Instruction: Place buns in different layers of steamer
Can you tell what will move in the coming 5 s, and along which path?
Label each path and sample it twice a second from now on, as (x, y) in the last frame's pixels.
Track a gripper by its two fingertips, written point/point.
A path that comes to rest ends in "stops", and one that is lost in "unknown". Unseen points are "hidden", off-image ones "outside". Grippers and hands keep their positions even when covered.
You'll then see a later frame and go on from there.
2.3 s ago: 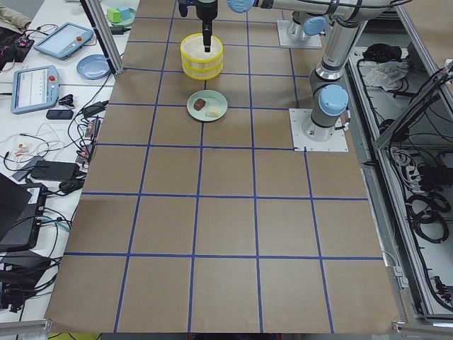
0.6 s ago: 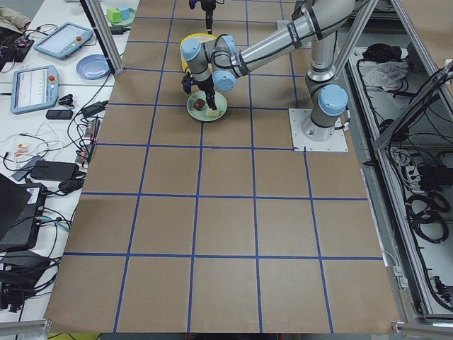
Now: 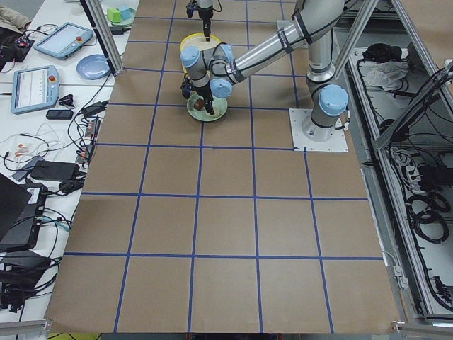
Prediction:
white bun: (212, 111) (212, 111) (212, 111) (212, 98) (212, 80) (212, 62) (213, 57) (214, 60) (214, 60) hidden hidden
yellow steamer layer with white liner: (202, 51) (205, 49) (204, 38) (203, 28) (204, 18) (204, 9) (204, 7) (204, 9) (204, 10) (203, 19) (203, 36)
robot's left gripper: (213, 114)/(212, 101) (214, 115)/(213, 104) (213, 114)/(213, 109) (207, 105)/(207, 104) (205, 72)/(205, 71) (209, 55)/(208, 55) (215, 58)/(214, 56) (214, 60)/(213, 49) (213, 59)/(211, 47) (200, 72)/(201, 59) (195, 101)/(196, 88)
robot's right gripper: (209, 43)/(210, 34) (209, 38)/(209, 37) (207, 26)/(208, 25) (204, 9)/(205, 9) outside outside outside outside (205, 1)/(206, 0) (204, 8)/(204, 7) (206, 25)/(206, 24)

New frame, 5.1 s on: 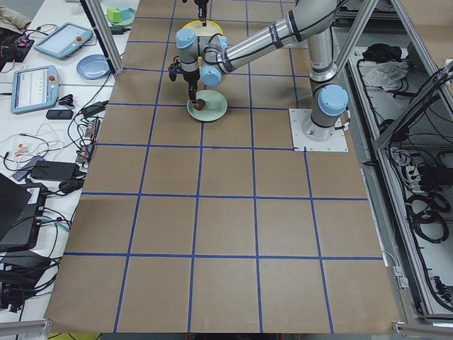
brown bun: (200, 104) (200, 104) (200, 104) (198, 95) (196, 82) (202, 57) (208, 44) (213, 49) stops
yellow steamer layer with white liner: (202, 38) (205, 42) (208, 46) stops
robot's left gripper: (195, 103)/(196, 90) (200, 110)/(200, 97) (201, 110)/(201, 101) (199, 106)/(199, 103) (197, 84)/(197, 81) (203, 52)/(203, 50) (212, 46)/(212, 44) (216, 51)/(213, 44) (208, 54)/(205, 43) (191, 63)/(192, 50) (187, 59)/(190, 45)
robot's right gripper: (206, 28)/(207, 27) (209, 36)/(210, 34) (212, 36)/(212, 35) (212, 37)/(212, 35) (206, 30)/(207, 21) (203, 2)/outside outside outside outside outside outside

